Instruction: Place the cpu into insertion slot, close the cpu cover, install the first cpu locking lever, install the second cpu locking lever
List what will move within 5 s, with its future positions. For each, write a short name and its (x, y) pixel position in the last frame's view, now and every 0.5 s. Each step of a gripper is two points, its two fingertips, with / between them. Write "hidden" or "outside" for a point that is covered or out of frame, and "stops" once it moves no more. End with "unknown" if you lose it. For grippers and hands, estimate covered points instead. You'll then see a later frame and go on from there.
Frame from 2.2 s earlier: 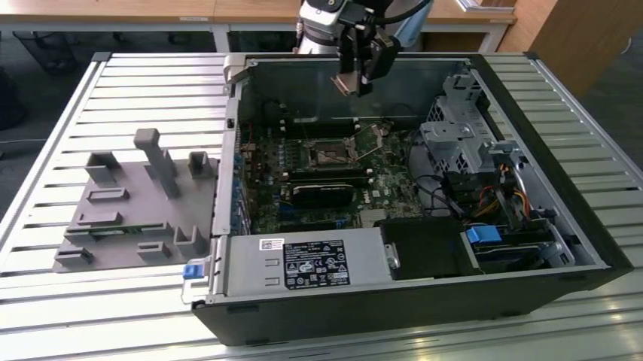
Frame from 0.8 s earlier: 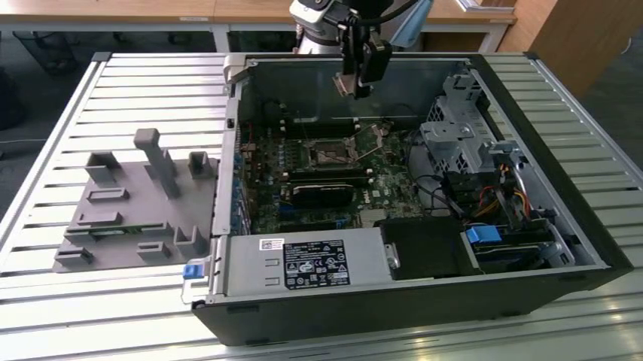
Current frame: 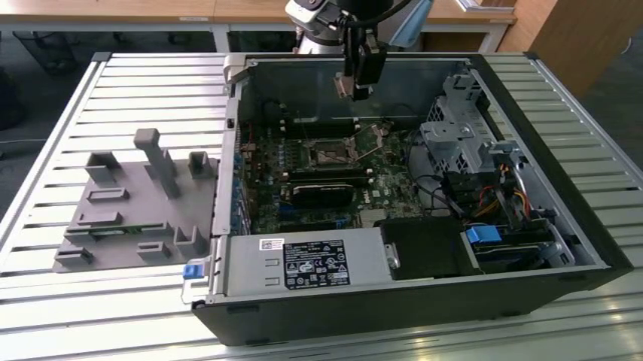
square silver CPU: (348, 85) (348, 87) (348, 89) (348, 94) (346, 99) (346, 103) (345, 106) (345, 110) (343, 113) (341, 115) (339, 118)
gripper: (357, 107)/(350, 88) (357, 109)/(351, 89) (357, 111)/(350, 92) (356, 115)/(349, 96) (354, 120)/(348, 101) (353, 123)/(347, 104) (353, 127)/(346, 108) (352, 131)/(346, 112) (349, 133)/(343, 114) (347, 134)/(342, 116) (345, 137)/(340, 118)

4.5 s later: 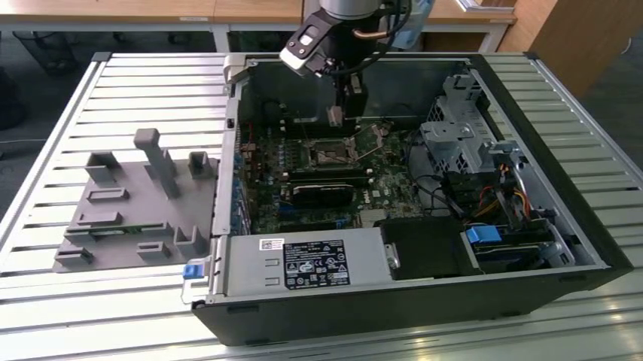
square silver CPU: (341, 115) (339, 118) (338, 120) (336, 122) (336, 125) (336, 128) (334, 131) (333, 133) stops
gripper: (347, 134)/(342, 116) (345, 137)/(340, 118) (343, 139)/(339, 121) (342, 141)/(338, 123) (341, 144)/(337, 125) (340, 147)/(336, 129) (339, 150)/(335, 131) (339, 151)/(335, 133) stops

